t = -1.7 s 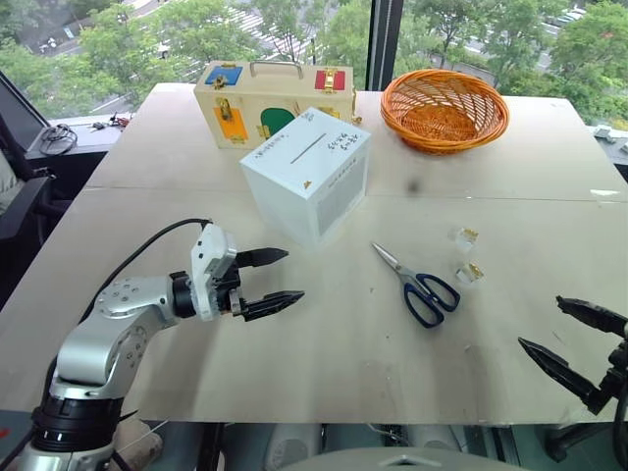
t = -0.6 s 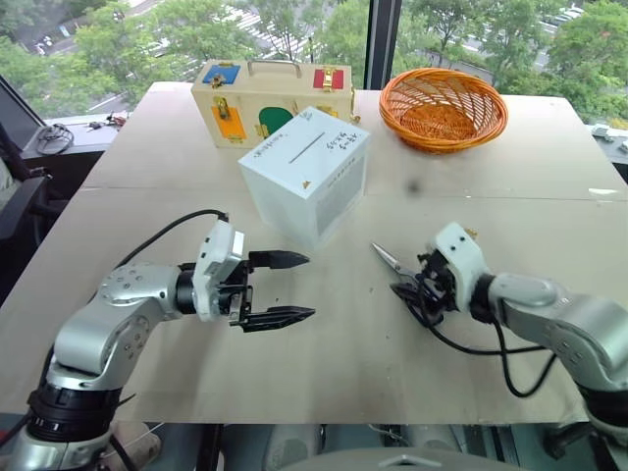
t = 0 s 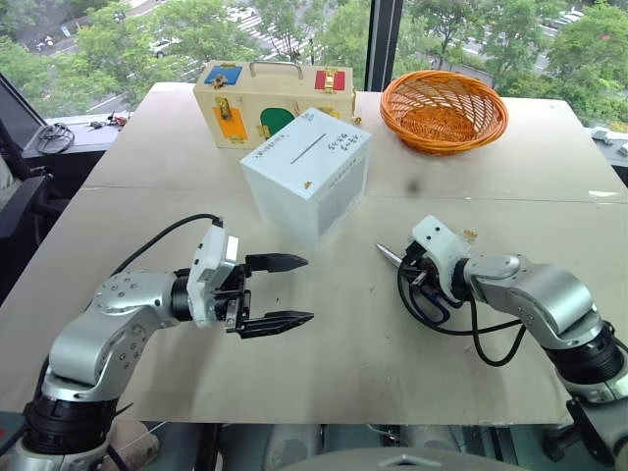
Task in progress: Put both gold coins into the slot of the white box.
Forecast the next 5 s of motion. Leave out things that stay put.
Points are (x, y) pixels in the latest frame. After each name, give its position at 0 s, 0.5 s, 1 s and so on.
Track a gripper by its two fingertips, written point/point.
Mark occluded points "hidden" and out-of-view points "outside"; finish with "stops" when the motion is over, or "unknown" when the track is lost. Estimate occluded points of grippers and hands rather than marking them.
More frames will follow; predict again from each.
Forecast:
blue-handled scissors: (423, 287) (522, 311) (598, 331) (590, 335) stops
gold coin: hidden hidden (475, 270) (475, 270) (475, 270) (475, 270) (475, 270) (462, 259) (441, 241) (420, 223) (411, 218)
left gripper: (308, 262)/(314, 315) (322, 255)/(327, 311) (336, 249)/(338, 307) (345, 245)/(347, 304) (348, 244)/(354, 299) (348, 247)/(356, 302) (349, 244)/(356, 299) (360, 234)/(367, 283) (377, 222)/(382, 260) (395, 210)/(398, 236) (405, 210)/(407, 228)
right gripper: (412, 265)/(403, 274) (512, 284)/(503, 291) (593, 293)/(574, 301) (552, 267)/(513, 282) (484, 256)/(460, 271) (479, 261)/(468, 268) (476, 263)/(472, 267) (463, 251)/(460, 256) (443, 230)/(441, 237) (422, 210)/(421, 218) (414, 204)/(412, 214)

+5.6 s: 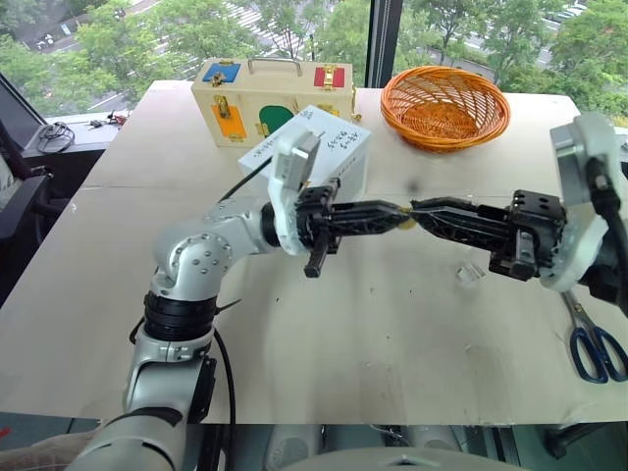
gold coin: (406, 218) (368, 186) (338, 162) (308, 137) hidden hidden hidden hidden hidden hidden hidden
gold coin: hidden hidden hidden (470, 234) (470, 234) (470, 234) (470, 234) (470, 233) (457, 212) (430, 207) (415, 215)
left gripper: (409, 211)/(410, 217) (370, 180)/(372, 184) (340, 155)/(342, 159) (310, 131)/(312, 134) (312, 100)/(315, 105) (329, 150)/(331, 171) (352, 232)/(356, 270) (356, 233)/(365, 270) (369, 213)/(376, 235) (396, 204)/(398, 214) (408, 207)/(409, 216)
right gripper: (411, 203)/(409, 213) (430, 188)/(413, 218) (440, 182)/(413, 226) (450, 177)/(413, 234) (454, 183)/(417, 235) (470, 205)/(441, 237) (481, 226)/(466, 237) (476, 228)/(469, 235) (461, 209)/(457, 214) (434, 203)/(430, 210) (418, 210)/(415, 218)

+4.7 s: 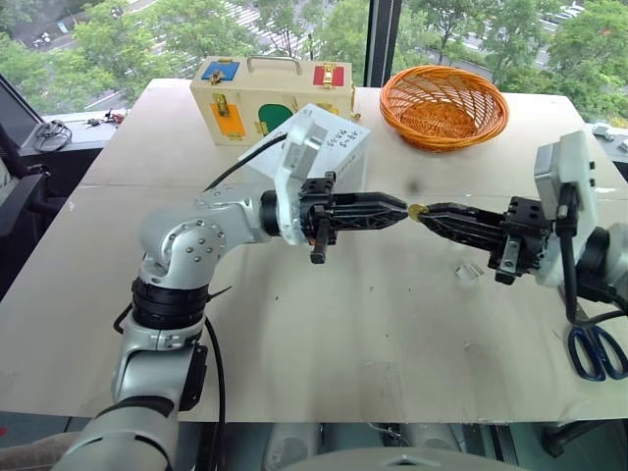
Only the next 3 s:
gold coin: (417, 213) (414, 216) (413, 215) (386, 186) (324, 136) (308, 134) hidden
left gripper: (407, 205)/(408, 214) (409, 208)/(410, 217) (409, 209)/(410, 215) (381, 183)/(382, 187) (321, 132)/(323, 136) (306, 133)/(309, 137) (317, 134)/(321, 140)
right gripper: (421, 208)/(417, 216) (416, 211)/(413, 220) (415, 210)/(411, 219) (433, 189)/(416, 223) (475, 170)/(441, 229) (478, 176)/(439, 240) (481, 179)/(441, 240)

